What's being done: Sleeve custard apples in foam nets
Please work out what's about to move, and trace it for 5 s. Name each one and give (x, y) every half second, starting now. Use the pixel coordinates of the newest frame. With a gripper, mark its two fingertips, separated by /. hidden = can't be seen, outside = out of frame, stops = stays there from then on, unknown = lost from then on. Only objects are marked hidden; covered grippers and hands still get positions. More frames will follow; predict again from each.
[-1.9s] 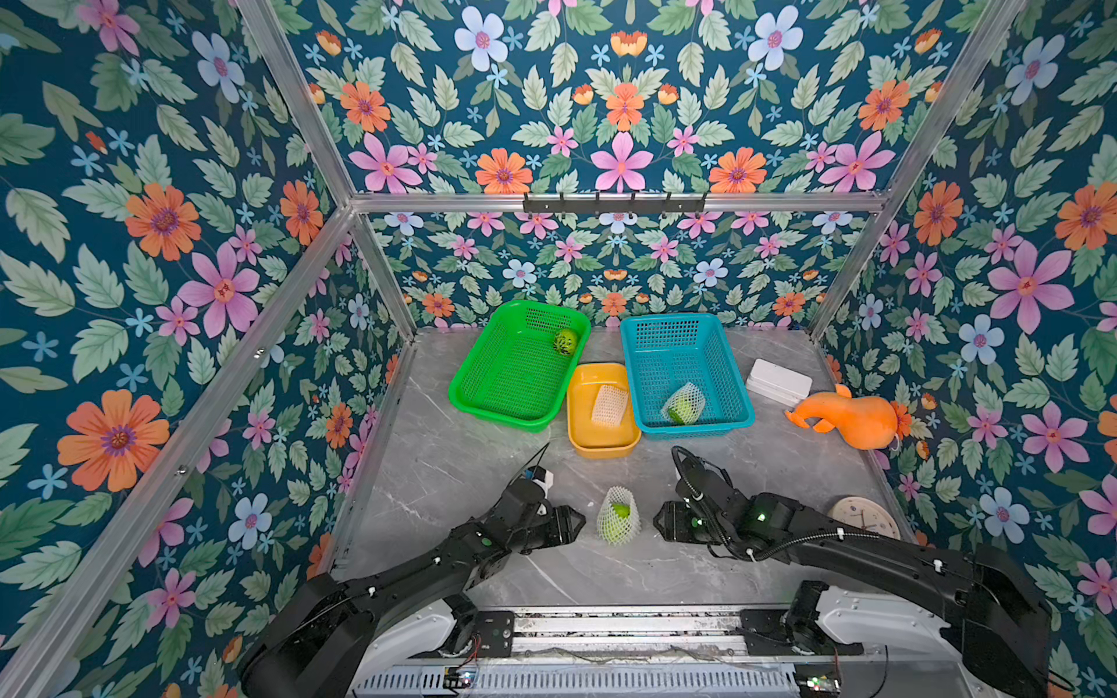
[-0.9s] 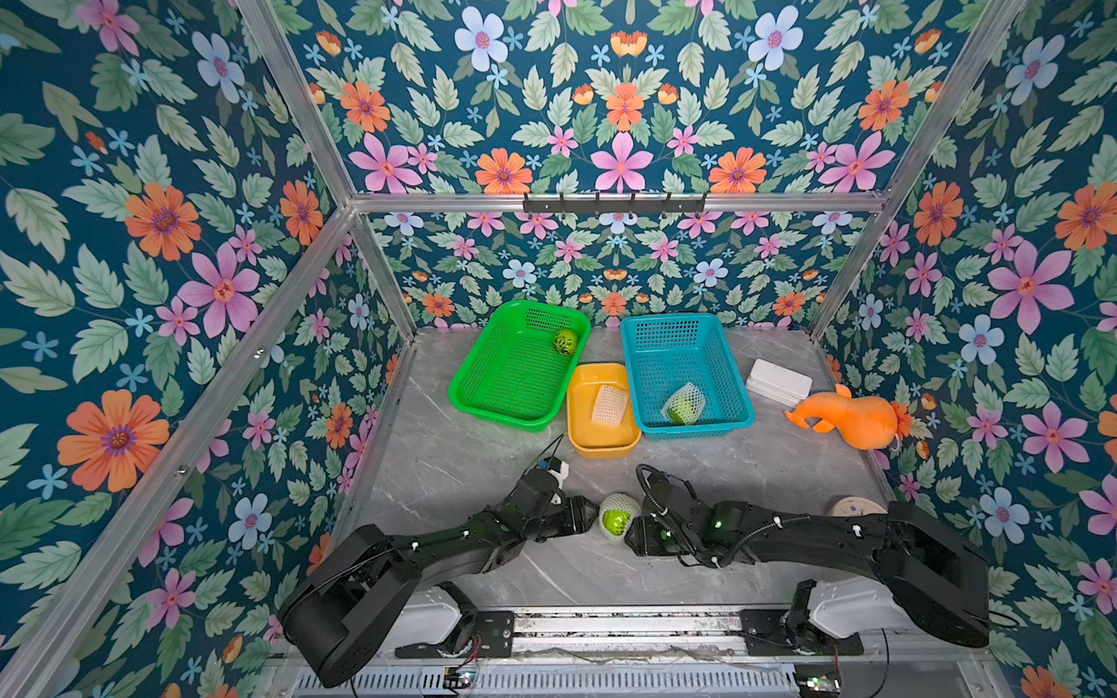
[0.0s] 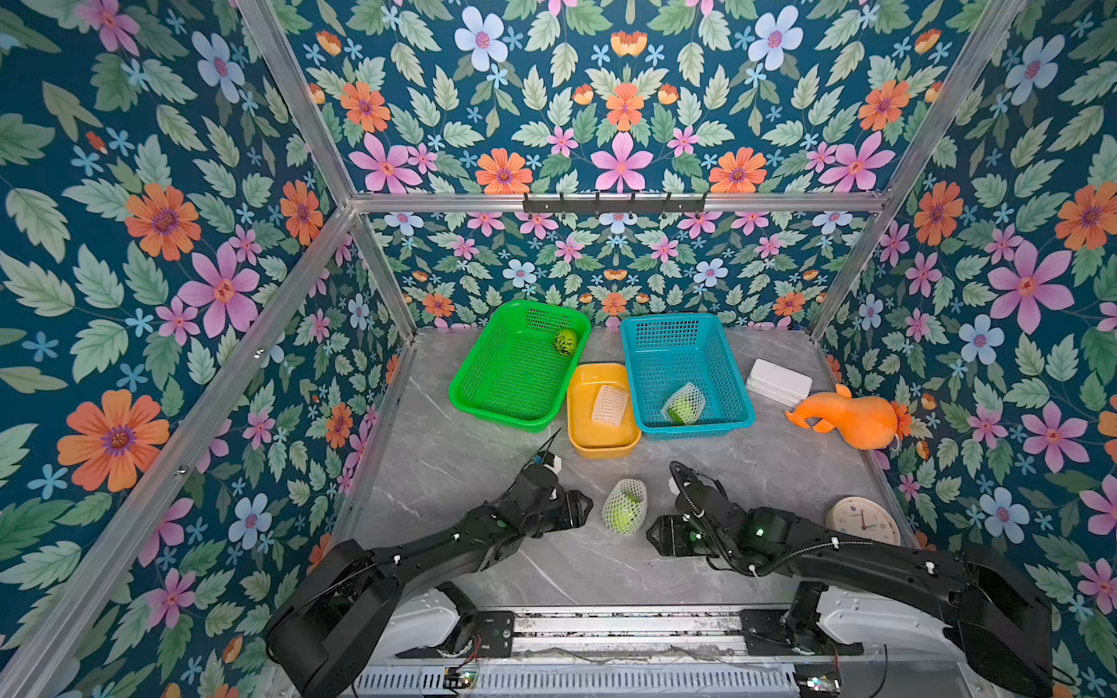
custard apple in foam net: (625, 508) (623, 507) (620, 507) (618, 506) (615, 508) hidden hidden hidden (654, 457) stops
robot's left gripper: (567, 509)/(591, 505) (582, 516)/(604, 516) (580, 527)/(602, 526) (571, 521)/(594, 521) (548, 522)/(570, 518) (548, 514)/(565, 508) (572, 512)/(573, 511) (594, 512)/(595, 511) (603, 494)/(603, 494) (599, 478)/(611, 478) (589, 482)/(601, 481)
robot's right gripper: (648, 536)/(675, 535) (654, 518)/(680, 520) (642, 515)/(666, 518) (645, 516)/(672, 519) (619, 507)/(635, 504) (594, 507)/(602, 504) (614, 512)/(621, 510) (634, 500)/(640, 499) (642, 485)/(650, 484) (653, 490)/(688, 484) (639, 459)/(675, 454)

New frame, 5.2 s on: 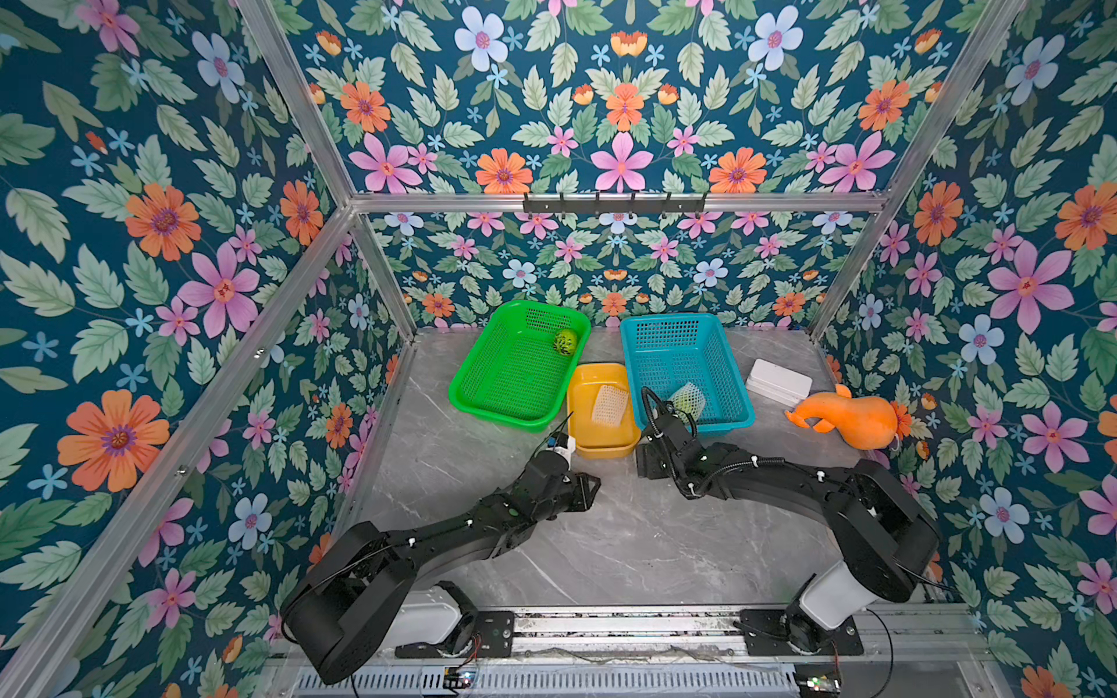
robot's left gripper: (588, 483)/(600, 483) (587, 484)/(599, 484) (587, 483)/(599, 483) (586, 482)/(597, 482) (574, 467)/(600, 468) (575, 456)/(611, 469) (602, 442)/(637, 465) (628, 440)/(660, 465) stops
robot's right gripper: (639, 456)/(674, 452) (636, 452)/(670, 449) (635, 455)/(669, 451) (635, 454)/(665, 451) (632, 482)/(660, 480) (643, 453)/(666, 466) (634, 444)/(653, 460) (632, 444)/(650, 461) (632, 445)/(650, 462) (630, 441)/(653, 463) (644, 437)/(667, 460)

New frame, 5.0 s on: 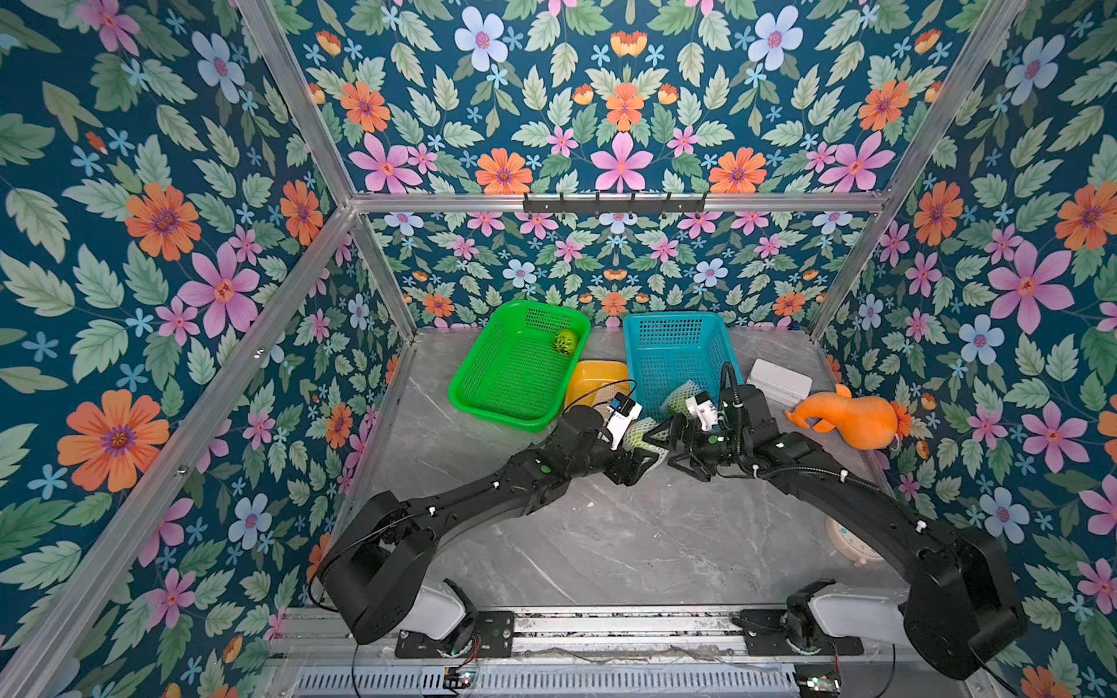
custard apple in foam net: (646, 440) (656, 398) (674, 356) (670, 368) (674, 379) stops
robot's left gripper: (632, 439)/(657, 457) (641, 397)/(667, 411) (659, 354)/(686, 363) (653, 367)/(678, 375) (658, 374)/(683, 385) (655, 370)/(687, 384) (650, 368)/(685, 381) (629, 352)/(667, 361) (551, 335)/(589, 337) (534, 323)/(565, 319) (541, 344)/(568, 338)
robot's right gripper: (644, 437)/(667, 460) (695, 421)/(722, 445) (706, 426)/(740, 445) (704, 429)/(738, 447) (699, 428)/(732, 447) (700, 427)/(732, 446) (701, 421)/(733, 440) (700, 407)/(731, 426) stops

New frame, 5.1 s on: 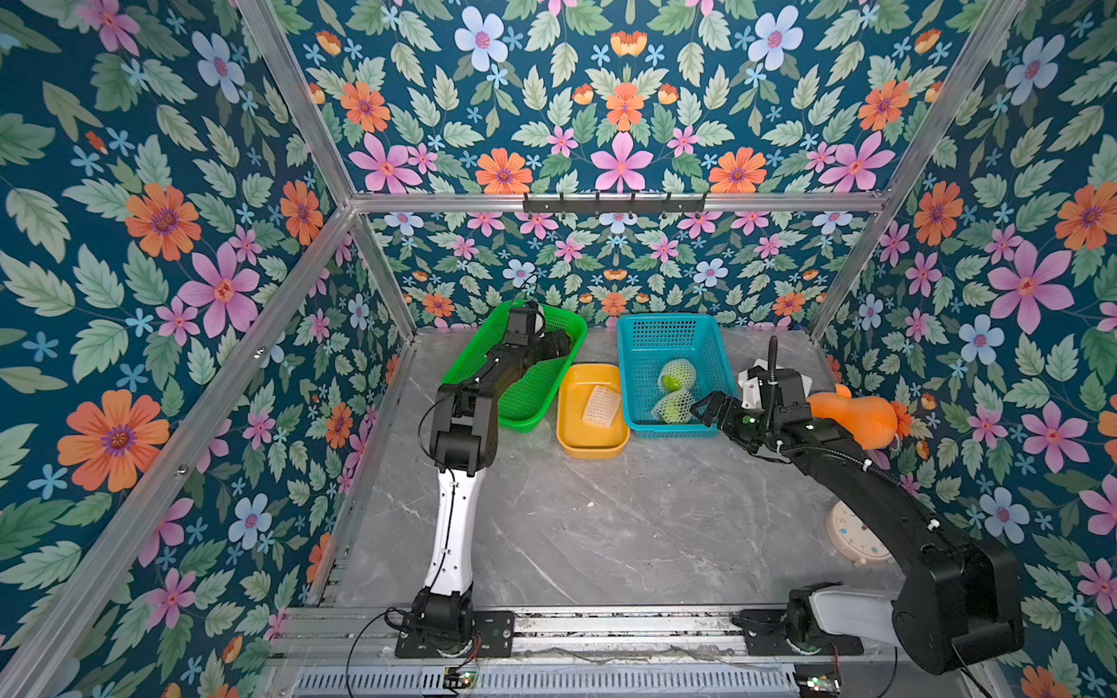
bare green custard apple: hidden hidden hidden (573, 357) (611, 457) (627, 504) (635, 508) (639, 515) stops
robot's left gripper: (542, 345)/(569, 339) (549, 342)/(569, 337) (542, 328)/(564, 324) (561, 355)/(586, 354) (595, 457)/(622, 464) (610, 503)/(637, 516) (608, 503)/(647, 524) (585, 490)/(626, 508) (519, 466)/(562, 463) (511, 452)/(552, 444) (503, 449)/(544, 440)
robot's right gripper: (692, 408)/(723, 428) (695, 411)/(726, 431) (696, 413)/(727, 432) (701, 426)/(731, 447) (712, 431)/(743, 453) (712, 432)/(740, 457) (707, 436)/(737, 460) (678, 431)/(713, 446) (611, 424)/(646, 426) (575, 418)/(603, 417) (583, 414)/(606, 411)

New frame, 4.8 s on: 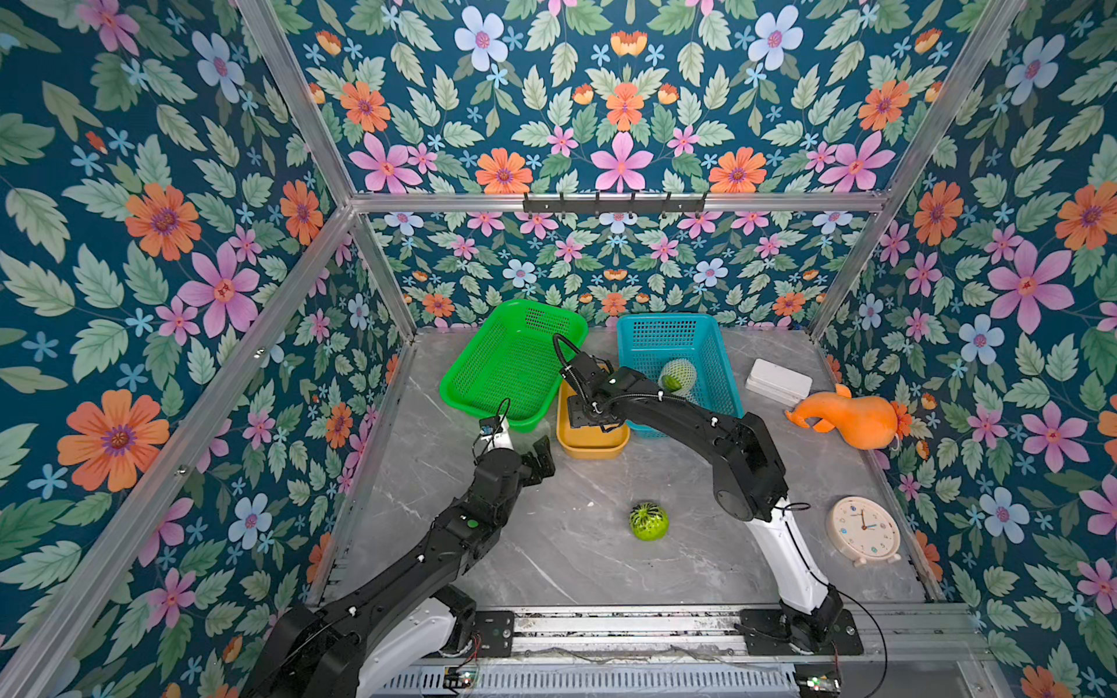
empty white foam net: hidden (597, 407) (595, 407) (594, 407) (593, 407) (594, 405) (597, 395) (599, 380) (625, 386) stops
robot's left gripper: (505, 449)/(546, 440) (508, 445)/(549, 439) (515, 434)/(556, 433) (512, 434)/(553, 432) (511, 434)/(553, 432) (508, 437)/(551, 435) (510, 436)/(552, 434) (524, 426)/(565, 431) (583, 410)/(604, 422) (598, 399)/(614, 409) (600, 389)/(612, 396)
robot's right gripper: (576, 415)/(603, 412) (602, 409)/(603, 409) (583, 408)/(606, 407) (594, 404)/(595, 404) (585, 401)/(605, 401) (592, 414)/(613, 417) (600, 404)/(602, 404) (608, 390)/(609, 390) (631, 400)/(632, 400) stops

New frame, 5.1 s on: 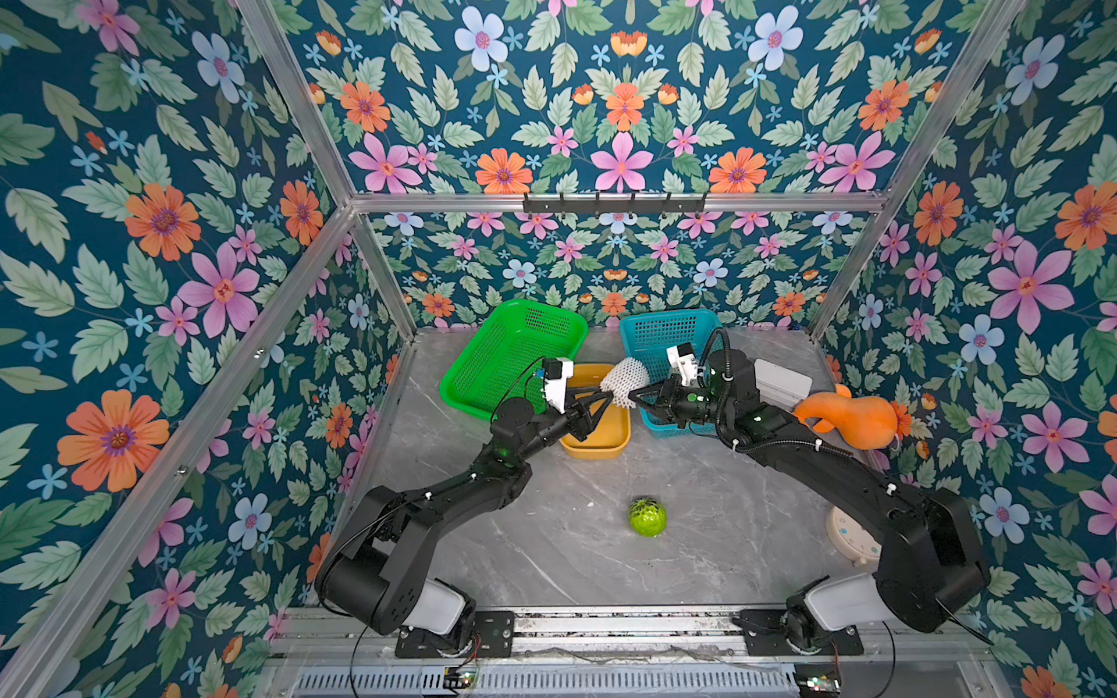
empty white foam net: (625, 382) (625, 380) (625, 386) (618, 391) (623, 391) (623, 394) (621, 400) (614, 404) (610, 415) (622, 431) (626, 439)
robot's left gripper: (601, 387)/(612, 393) (608, 383)/(614, 387) (609, 383)/(610, 383) (606, 388)/(607, 388) (612, 393)/(613, 393) (614, 394)/(615, 394) (614, 398)/(615, 398) (596, 403)/(597, 403) (597, 402)/(598, 402) (612, 423)/(613, 424) (617, 426)/(618, 427)
robot's right gripper: (630, 394)/(631, 394) (628, 394)/(629, 394) (630, 385)/(647, 400) (631, 397)/(651, 398) (611, 403)/(633, 400) (610, 408)/(631, 405) (629, 404)/(631, 404) (639, 407)/(641, 407) (619, 408)/(644, 408) (627, 396)/(649, 404) (630, 412)/(635, 414)

